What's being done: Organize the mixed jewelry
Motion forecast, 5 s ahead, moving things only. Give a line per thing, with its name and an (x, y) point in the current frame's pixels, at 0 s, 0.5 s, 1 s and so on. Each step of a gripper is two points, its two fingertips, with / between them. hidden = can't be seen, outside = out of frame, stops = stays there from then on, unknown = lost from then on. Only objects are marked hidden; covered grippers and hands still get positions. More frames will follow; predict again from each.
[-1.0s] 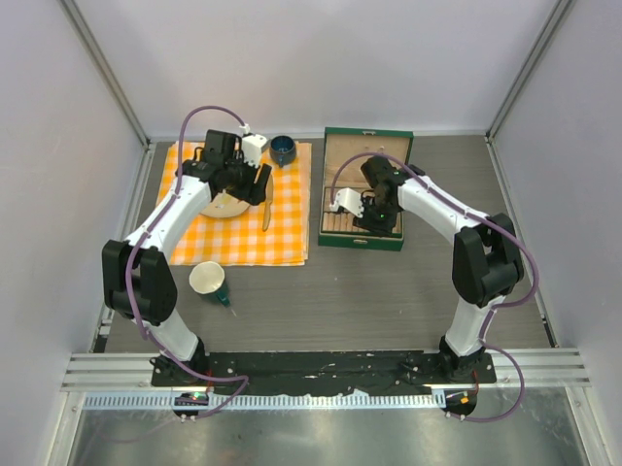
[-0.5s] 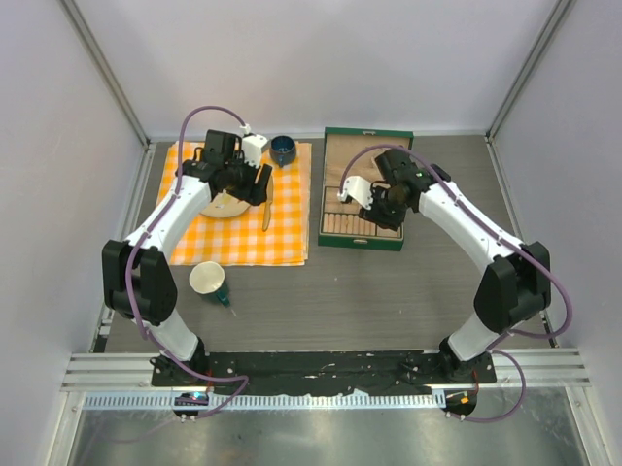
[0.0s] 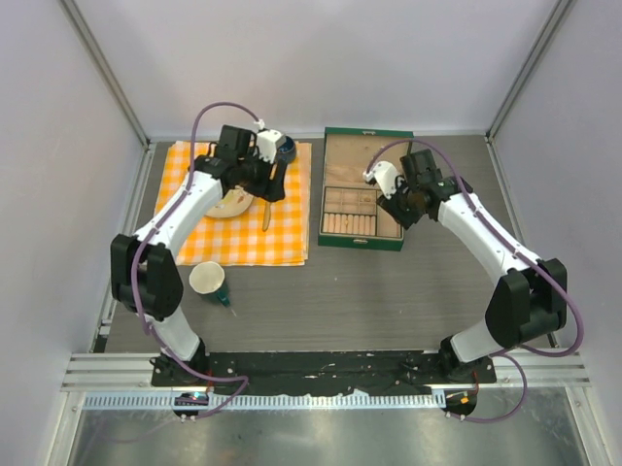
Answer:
green jewelry box: (364, 188) (364, 188) (364, 188) (364, 190) (364, 200) (362, 211) stops
robot's left gripper: (267, 187)/(285, 195) (292, 157)/(314, 168) (315, 141)/(333, 155) (334, 137)/(345, 150) (325, 163)/(337, 173) (318, 200)/(333, 211) (307, 223)/(324, 234) (299, 219)/(318, 234) (320, 189)/(340, 207) (338, 198)/(358, 221) (339, 198)/(359, 222)
robot's right gripper: (398, 221)/(406, 211) (407, 204)/(418, 197) (409, 207)/(421, 199) (409, 212)/(421, 204) (411, 210)/(424, 203) (412, 218)/(424, 210) (412, 227)/(424, 220) (410, 226)/(422, 219) (411, 220)/(424, 213) (412, 221)/(425, 215) (415, 225)/(427, 218)

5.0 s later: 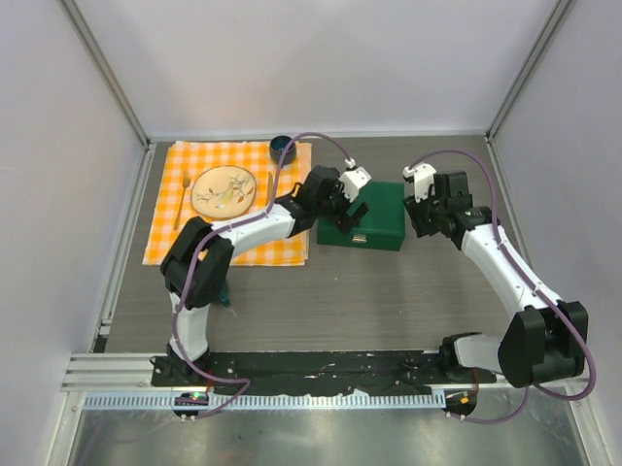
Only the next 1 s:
robot's left gripper: (339, 198)/(359, 222) (319, 180)/(346, 203) (239, 134)/(275, 141)
robot's right gripper: (415, 225)/(427, 218) (411, 208)/(442, 198) (445, 156)/(486, 156)

